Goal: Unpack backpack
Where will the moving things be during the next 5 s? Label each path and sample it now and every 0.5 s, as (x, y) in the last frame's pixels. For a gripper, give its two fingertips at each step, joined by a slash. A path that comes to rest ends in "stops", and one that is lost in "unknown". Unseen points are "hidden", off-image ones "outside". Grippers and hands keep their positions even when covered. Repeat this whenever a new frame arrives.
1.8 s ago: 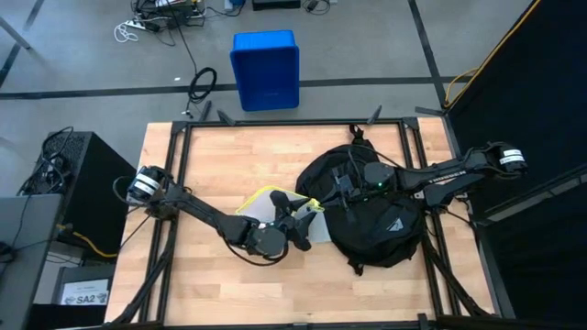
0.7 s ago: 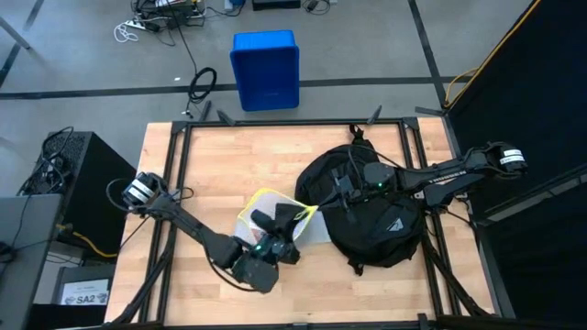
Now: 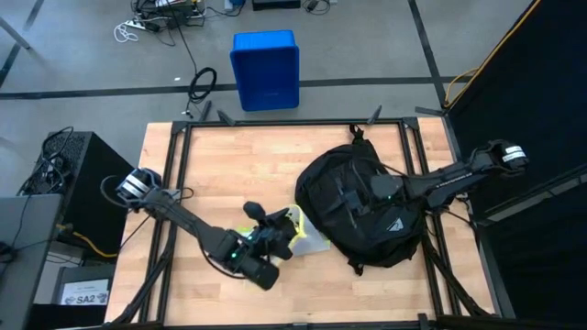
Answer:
translucent pouch with yellow trim: (283, 233) (284, 239) (286, 238) (288, 225) (295, 218) (300, 214) (293, 178) (274, 159) (270, 194) (267, 215) (269, 214)
robot's left gripper: (289, 210)/(289, 210) (300, 202)/(300, 202) (301, 201)/(301, 201) (287, 203)/(287, 203) (250, 207)/(250, 207) (224, 214)/(224, 214) (233, 169)/(233, 169) (231, 152)/(231, 152) (248, 214)/(248, 214) (248, 233)/(250, 240) (241, 229)/(247, 243)
robot's right gripper: (322, 223)/(321, 218) (307, 234)/(304, 217) (298, 231)/(297, 219) (308, 213)/(308, 213) (334, 192)/(334, 192) (337, 184)/(337, 184) (325, 141)/(325, 141) (307, 165)/(307, 164) (301, 235)/(301, 235) (305, 244)/(305, 244) (308, 237)/(303, 227)

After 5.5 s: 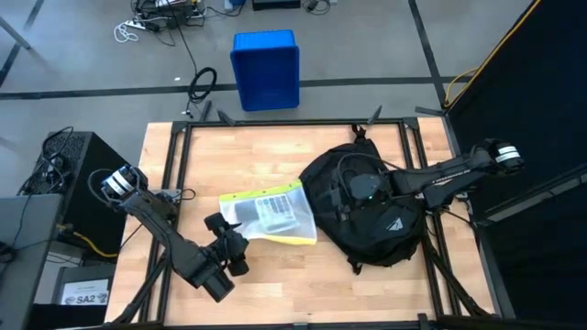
translucent pouch with yellow trim: (270, 214) (270, 214) (275, 210) (286, 203) (295, 197) (296, 195) (295, 196) (293, 198) (289, 201) stops
black backpack: (364, 204) (364, 204) (364, 203) (366, 196) (367, 191) stops
robot's left gripper: (242, 224)/(249, 238) (249, 217)/(249, 218) (256, 204)/(256, 204) (278, 202)/(278, 202) (285, 200)/(285, 200) (284, 202)/(284, 202) (284, 206)/(284, 206) (275, 217)/(276, 231) (273, 229)/(276, 246) (286, 225)/(291, 239) (274, 223)/(274, 223)
robot's right gripper: (318, 214)/(316, 202) (302, 223)/(300, 210) (299, 224)/(296, 211) (295, 218)/(292, 202) (297, 222)/(294, 207) (285, 225)/(283, 211) (274, 230)/(272, 218) (276, 215)/(276, 215) (286, 219)/(286, 219) (286, 216)/(286, 216) (327, 214)/(326, 213)

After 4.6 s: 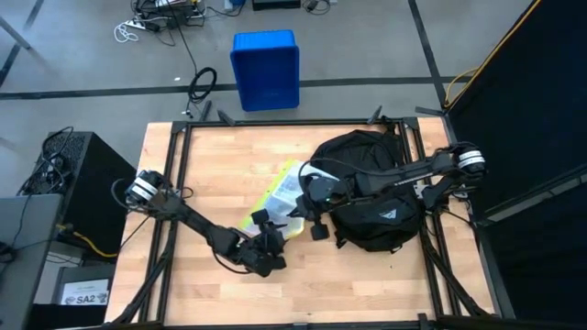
translucent pouch with yellow trim: (286, 201) (287, 196) (283, 204) (283, 205) (283, 206) (283, 206) (274, 197) (255, 217) (259, 213) (262, 208) (275, 206)
black backpack: (367, 191) (367, 191) (367, 192) (364, 195) (362, 193) (357, 187) (338, 174) (309, 175) (296, 182) (283, 188) (286, 189)
robot's left gripper: (287, 225)/(290, 234) (270, 223)/(270, 223) (262, 232)/(262, 232) (262, 232)/(262, 232) (262, 234)/(262, 234) (262, 234)/(262, 234) (261, 214)/(261, 214) (258, 186)/(258, 186) (264, 184)/(264, 184) (273, 164)/(273, 164) (285, 180)/(285, 180)
robot's right gripper: (290, 216)/(290, 216) (335, 217)/(334, 214) (372, 223)/(373, 209) (366, 225)/(366, 211) (380, 237)/(379, 221) (364, 215)/(365, 212) (331, 177)/(331, 177) (316, 155)/(316, 155) (301, 163)/(301, 163) (287, 176)/(287, 176) (286, 175)/(286, 175)

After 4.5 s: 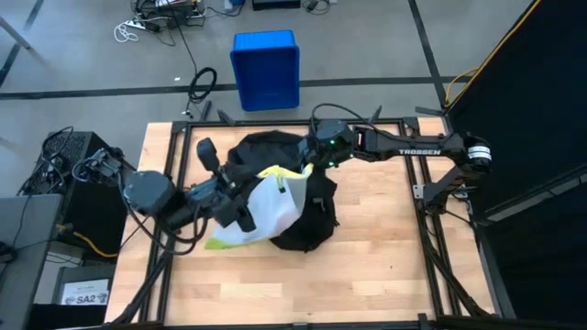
translucent pouch with yellow trim: (262, 208) (275, 206) (287, 204) (299, 203) (302, 203) (304, 198) (303, 193) (303, 194) (314, 197) (335, 199) (341, 197)
black backpack: (283, 188) (286, 189) (290, 189) (293, 190) (304, 193) (310, 191) (313, 190) (313, 190) (321, 190) (339, 190) (347, 189)
robot's left gripper: (273, 164)/(273, 164) (285, 180)/(285, 180) (289, 189)/(289, 189) (296, 177)/(296, 177) (302, 174)/(302, 180) (301, 150)/(300, 164) (278, 132)/(282, 148) (257, 183)/(263, 194) (299, 181)/(302, 190) (330, 184)/(331, 191) (328, 190)/(329, 197)
robot's right gripper: (287, 176)/(287, 176) (286, 175)/(286, 175) (286, 173)/(286, 173) (287, 175)/(287, 175) (307, 176)/(307, 176) (310, 167)/(310, 167) (312, 163)/(312, 163) (312, 164)/(312, 164) (307, 171)/(307, 171) (301, 179)/(301, 179) (327, 173)/(327, 173)

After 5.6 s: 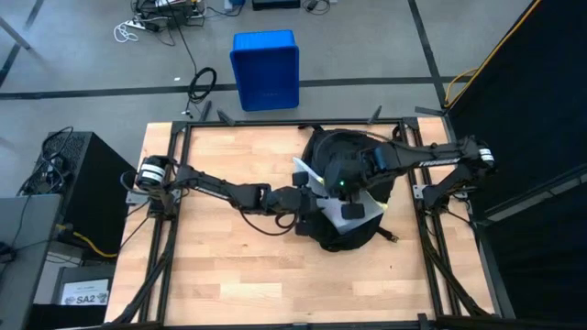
robot's left gripper: (325, 198)/(325, 205) (319, 203)/(319, 211) (312, 221)/(310, 229) (316, 219)/(313, 229) (315, 218)/(311, 229) (311, 214)/(311, 214) (308, 199)/(308, 199) (299, 193)/(299, 193) (312, 226)/(310, 232) (316, 221)/(312, 237) (313, 222)/(313, 223)
robot's right gripper: (336, 192)/(335, 188) (332, 191)/(331, 174) (330, 182)/(331, 165) (322, 183)/(323, 165) (315, 189)/(314, 173) (327, 186)/(327, 186) (332, 204)/(332, 204) (348, 199)/(348, 199) (340, 199)/(340, 196) (339, 199)/(339, 196) (342, 206)/(342, 203)

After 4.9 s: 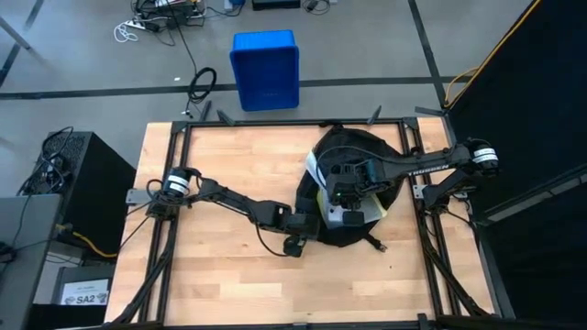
translucent pouch with yellow trim: (343, 193) (344, 189) (344, 192) (342, 191) (338, 190) (332, 188) (330, 189) (330, 190) (328, 190) (326, 189) (331, 183)
black backpack: (349, 186) (349, 185) (348, 188) (347, 188) (344, 186) (338, 184) (335, 184) (335, 184) (333, 184) (332, 183) (337, 179)
robot's left gripper: (312, 225)/(311, 227) (317, 212)/(317, 212) (315, 219)/(315, 219) (314, 220)/(314, 220) (312, 221)/(312, 221) (304, 219)/(304, 219) (306, 219)/(306, 219) (306, 223)/(306, 223) (306, 224)/(306, 224) (298, 223)/(298, 223) (297, 222)/(297, 222)
robot's right gripper: (343, 204)/(343, 201) (349, 203)/(349, 203) (349, 199)/(348, 190) (346, 185)/(344, 166) (346, 167)/(346, 165) (354, 135)/(354, 135) (344, 158)/(344, 154) (343, 173)/(341, 148) (341, 165)/(340, 148) (341, 146)/(341, 145) (358, 126)/(358, 126)

